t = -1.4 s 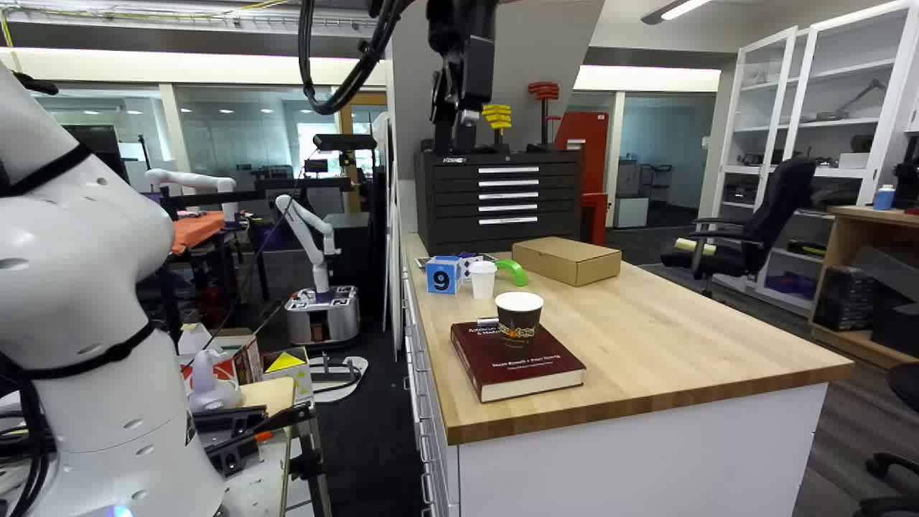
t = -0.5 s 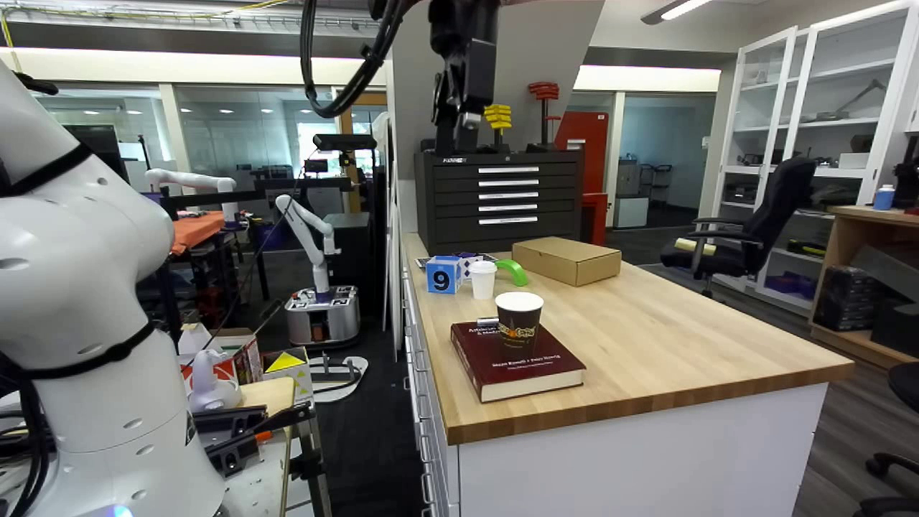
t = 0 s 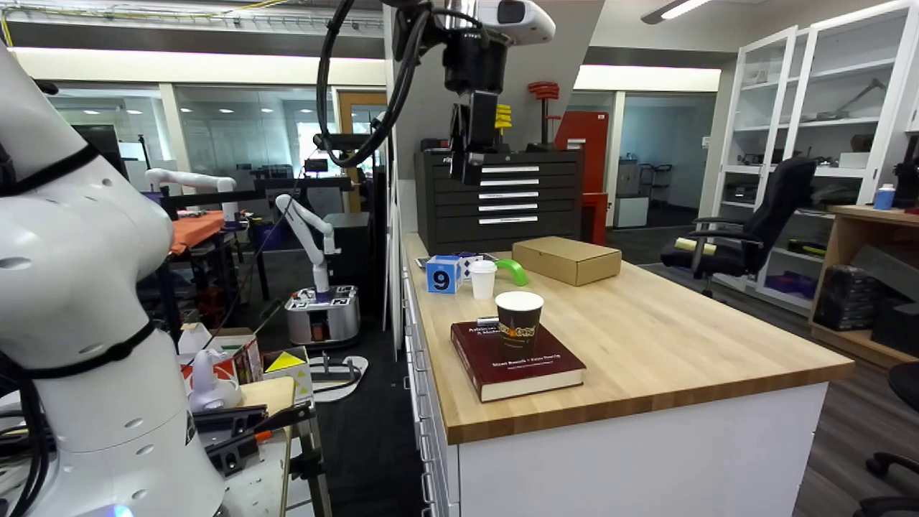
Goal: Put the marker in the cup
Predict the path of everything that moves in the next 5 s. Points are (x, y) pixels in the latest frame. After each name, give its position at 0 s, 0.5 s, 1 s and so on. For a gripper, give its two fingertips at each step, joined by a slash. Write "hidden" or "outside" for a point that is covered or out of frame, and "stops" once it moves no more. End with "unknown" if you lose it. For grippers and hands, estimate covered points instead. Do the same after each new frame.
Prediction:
gripper: (472, 186)/(459, 181) (464, 207)/(454, 201) (468, 221)/(462, 212) (471, 229)/(465, 220) (470, 237)/(465, 227) (471, 259)/(465, 248) (472, 276)/(464, 264) (480, 288)/(472, 276) (491, 300)/(485, 287) (495, 315)/(492, 300) (493, 323)/(490, 309)

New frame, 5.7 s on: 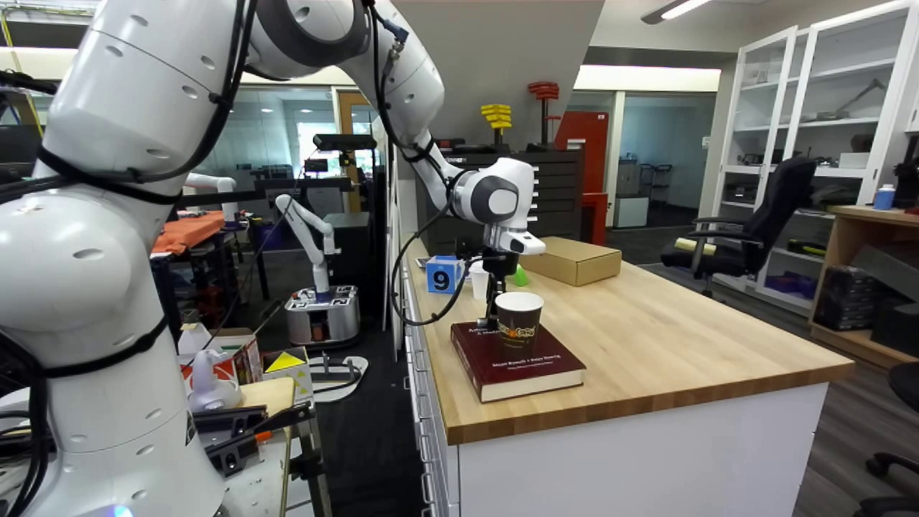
black and gray marker: (510, 320) (512, 309) (514, 299) (508, 276) (502, 253) (496, 234) (491, 236) (484, 240) (487, 250) (489, 259) (495, 271)
gripper: (492, 328)/(490, 320) (495, 326)/(494, 322) (499, 306)/(498, 302) (499, 278)/(496, 274) (491, 256)/(488, 254) (485, 240)/(481, 239) (478, 243)/(473, 241) (471, 244)/(465, 242) (467, 238)/(462, 236) (474, 252)/(468, 250) (485, 269)/(479, 266)

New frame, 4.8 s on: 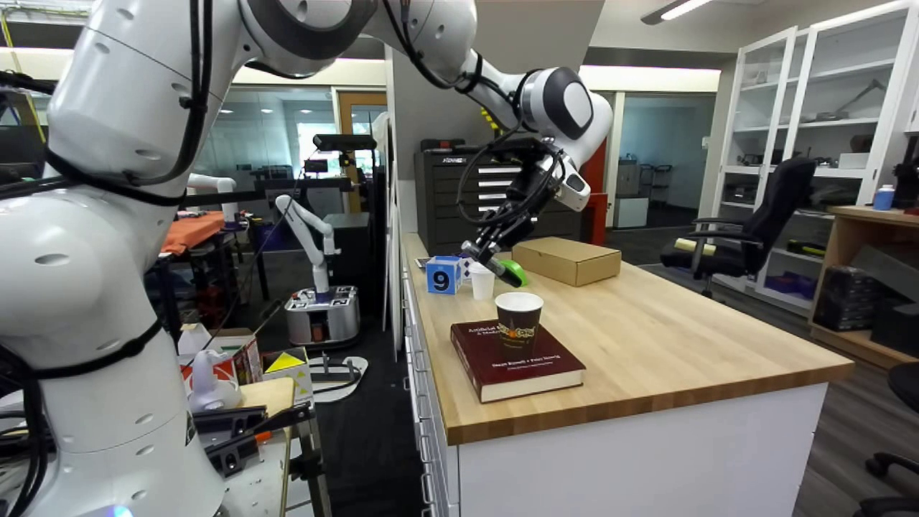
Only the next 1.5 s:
black and gray marker: (491, 264) (500, 284) (507, 310) (513, 310)
gripper: (480, 262)/(474, 260) (490, 277)/(483, 274) (499, 282)/(483, 275) (519, 266)/(491, 255)

